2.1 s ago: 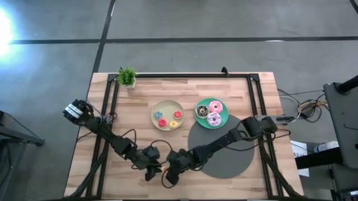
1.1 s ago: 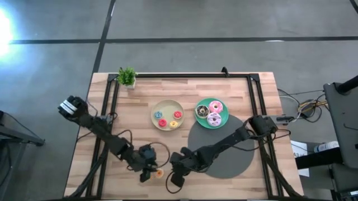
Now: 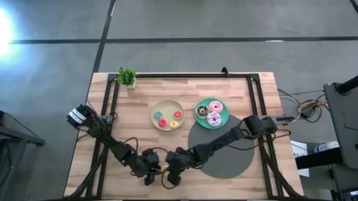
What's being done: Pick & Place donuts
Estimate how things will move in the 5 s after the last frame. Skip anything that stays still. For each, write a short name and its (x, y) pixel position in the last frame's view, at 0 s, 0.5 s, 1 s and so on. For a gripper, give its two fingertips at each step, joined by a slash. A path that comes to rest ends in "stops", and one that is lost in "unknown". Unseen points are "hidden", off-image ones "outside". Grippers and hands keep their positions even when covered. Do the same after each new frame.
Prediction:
robot's left gripper: (161, 169)/(162, 173) (167, 166)/(168, 170) (174, 167)/(174, 171) (174, 166)/(174, 170) (170, 160)/(170, 165) (157, 154)/(158, 158) (151, 149)/(151, 153) (146, 143)/(146, 146) (144, 136)/(145, 139) stops
robot's right gripper: (167, 170)/(168, 168) (172, 170)/(172, 168) (179, 170)/(180, 168) (183, 169)/(184, 166) (183, 167)/(186, 160) (179, 166)/(181, 159) (178, 167)/(180, 161) (170, 146)/(170, 146) (168, 106)/(168, 106) (166, 105)/(169, 103) (170, 109)/(174, 105)

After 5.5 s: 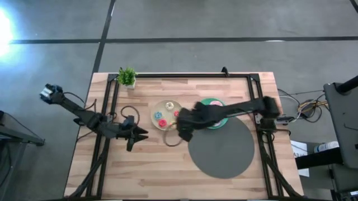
robot's left gripper: (147, 133)/(147, 136) (148, 114)/(148, 116) (139, 114)/(138, 117) (136, 112)/(136, 114) (138, 112)/(138, 115) (139, 119)/(139, 122) (142, 121)/(141, 124) (142, 117)/(142, 121) stops
robot's right gripper: (184, 122)/(187, 117) (202, 113)/(205, 109) (216, 113)/(218, 110) (219, 110)/(221, 106) (220, 122)/(219, 118) (218, 125)/(217, 121) (218, 125)/(217, 121) (218, 125)/(217, 121) (218, 125)/(217, 121) (218, 125)/(217, 121) (222, 123)/(222, 118)

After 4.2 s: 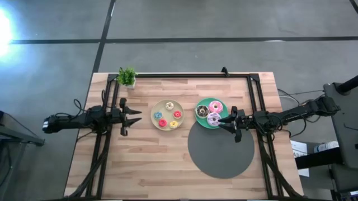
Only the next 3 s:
robot's right gripper: (218, 125)/(217, 121) (218, 123)/(218, 119) (225, 127)/(224, 122) stops

